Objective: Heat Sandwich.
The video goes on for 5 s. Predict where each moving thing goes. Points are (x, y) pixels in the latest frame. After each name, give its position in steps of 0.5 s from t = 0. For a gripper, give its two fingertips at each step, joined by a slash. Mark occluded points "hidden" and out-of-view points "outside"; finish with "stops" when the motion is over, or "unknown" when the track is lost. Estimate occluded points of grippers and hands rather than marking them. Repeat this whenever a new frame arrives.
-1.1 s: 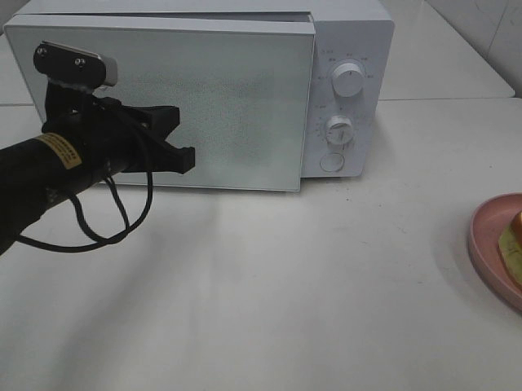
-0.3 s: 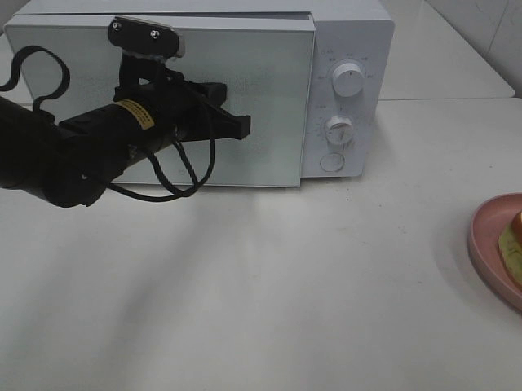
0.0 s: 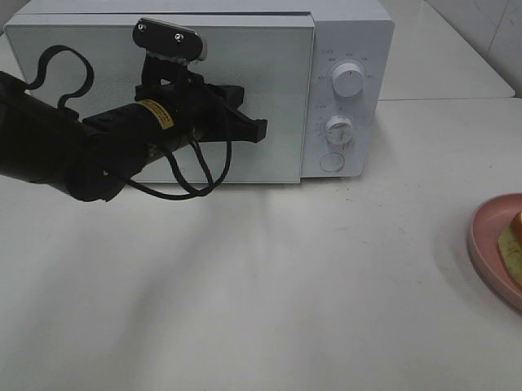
black robot gripper: (242, 95)/(237, 92) (261, 93)/(256, 91) (266, 93)/(261, 90) (262, 92)/(256, 90) (245, 98)/(239, 95) (240, 116)/(235, 113) (250, 157)/(245, 154) (227, 208)/(229, 203) (145, 230)/(150, 223) (38, 192)/(43, 186) outside

